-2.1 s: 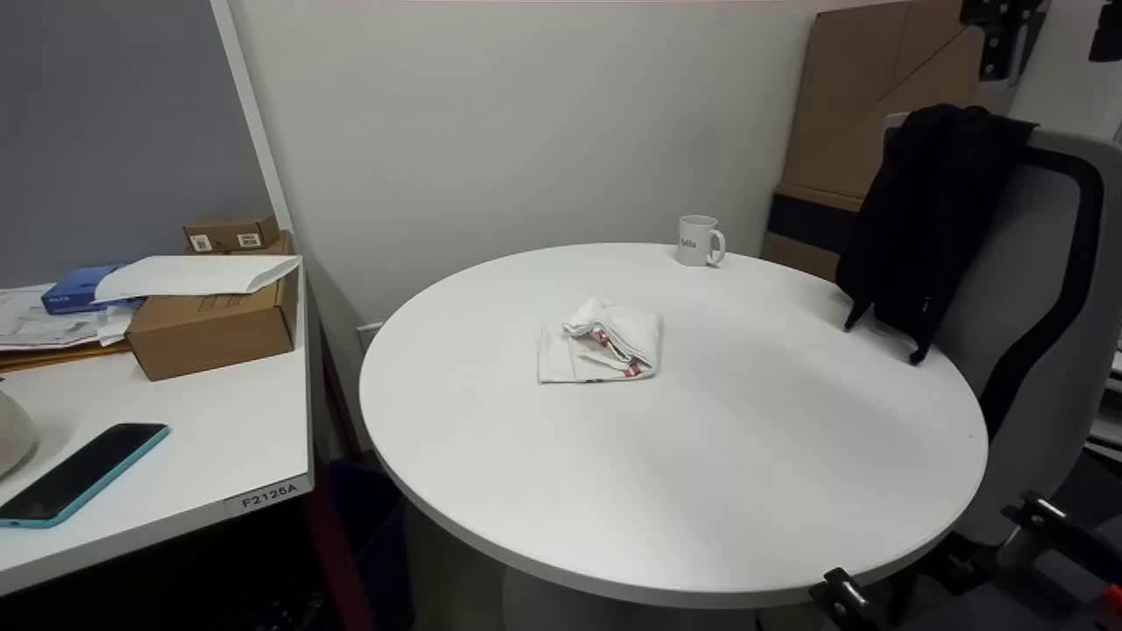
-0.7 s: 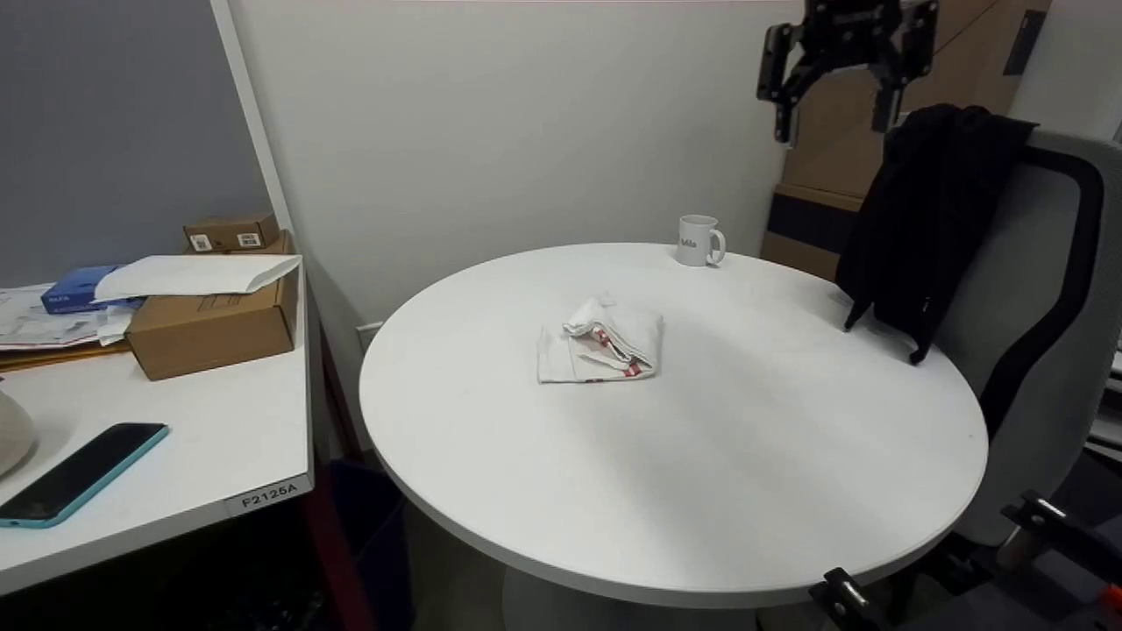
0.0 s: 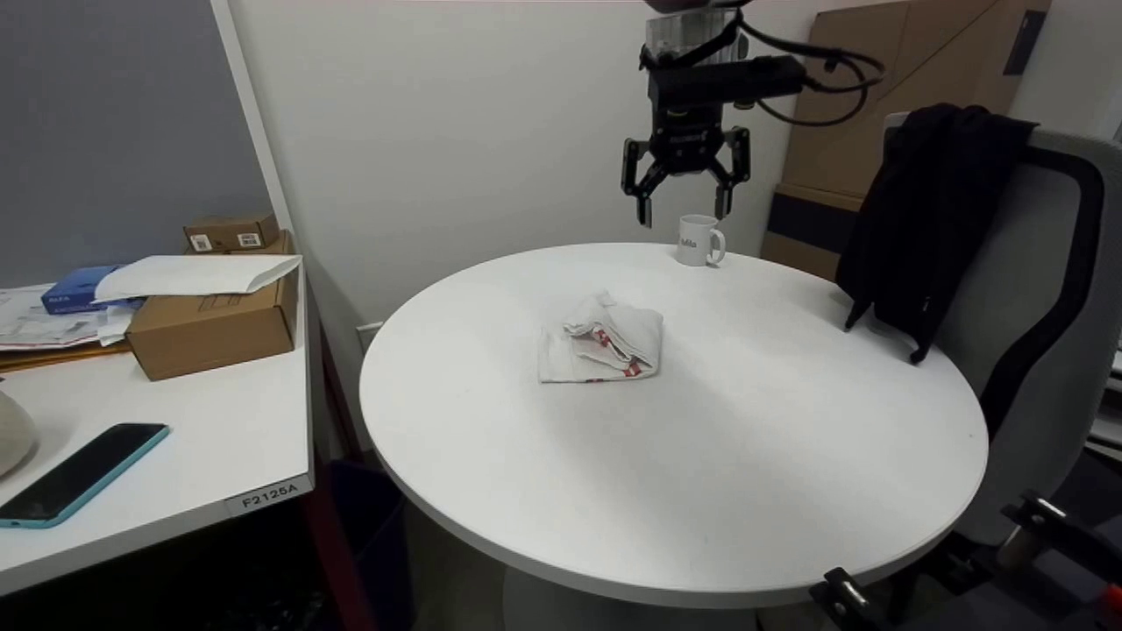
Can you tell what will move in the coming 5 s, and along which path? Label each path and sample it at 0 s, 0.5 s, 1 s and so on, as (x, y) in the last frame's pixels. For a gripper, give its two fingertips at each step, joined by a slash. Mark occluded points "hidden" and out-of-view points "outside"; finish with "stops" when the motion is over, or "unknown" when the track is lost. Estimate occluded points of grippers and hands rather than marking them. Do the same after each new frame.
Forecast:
white towel with red stripes: (601, 344) (601, 344) (601, 344) (601, 344) (600, 344) (597, 346) (595, 346) (631, 340) (715, 337) (793, 348) (822, 405)
gripper: (718, 218)/(651, 227) (680, 274)/(620, 284) (659, 304)/(600, 312) (651, 336)/(594, 343) (633, 343)/(586, 348) (621, 348)/(606, 350) (611, 350)/(607, 351) (652, 342)/(647, 343) (747, 331)/(743, 332) (815, 350)/(810, 350) (869, 415)/(862, 416)

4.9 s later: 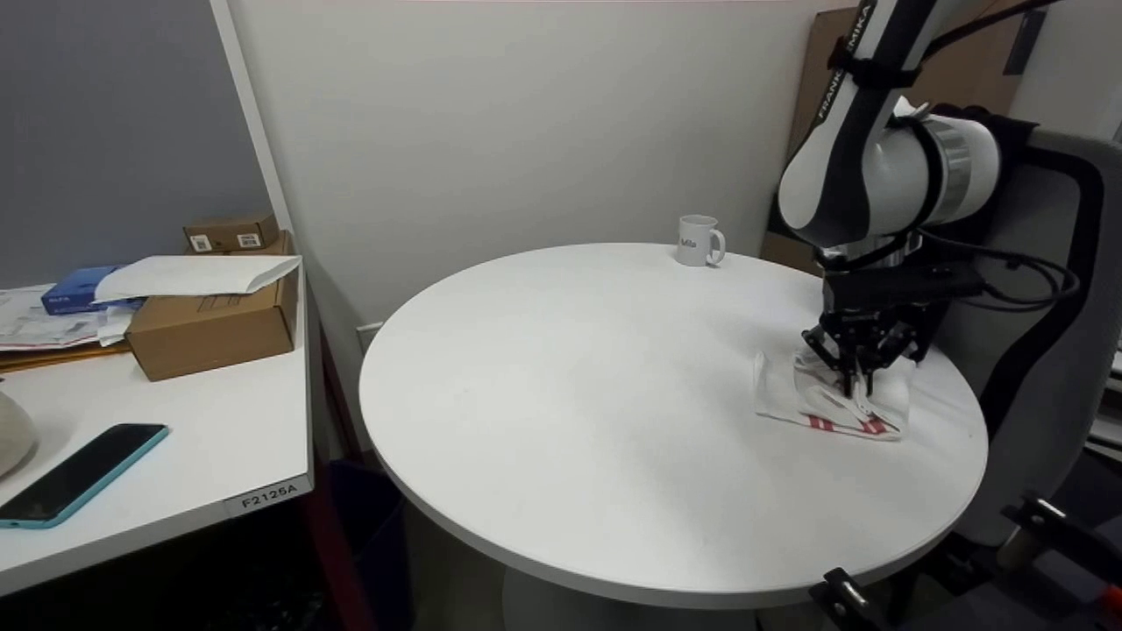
white towel with red stripes: (835, 394) (788, 435) (684, 501) (543, 557) (433, 560) (427, 476) (502, 329) (579, 221) (656, 278) (692, 334) (708, 358)
gripper: (860, 398)/(854, 398) (821, 438)/(815, 439) (715, 489)/(710, 492) (573, 558)/(567, 563) (436, 550)/(428, 555) (400, 460)/(392, 463) (466, 235)/(458, 235) (598, 160)/(592, 160) (681, 224)/(676, 224) (720, 306)/(714, 307) (748, 356)/(728, 359)

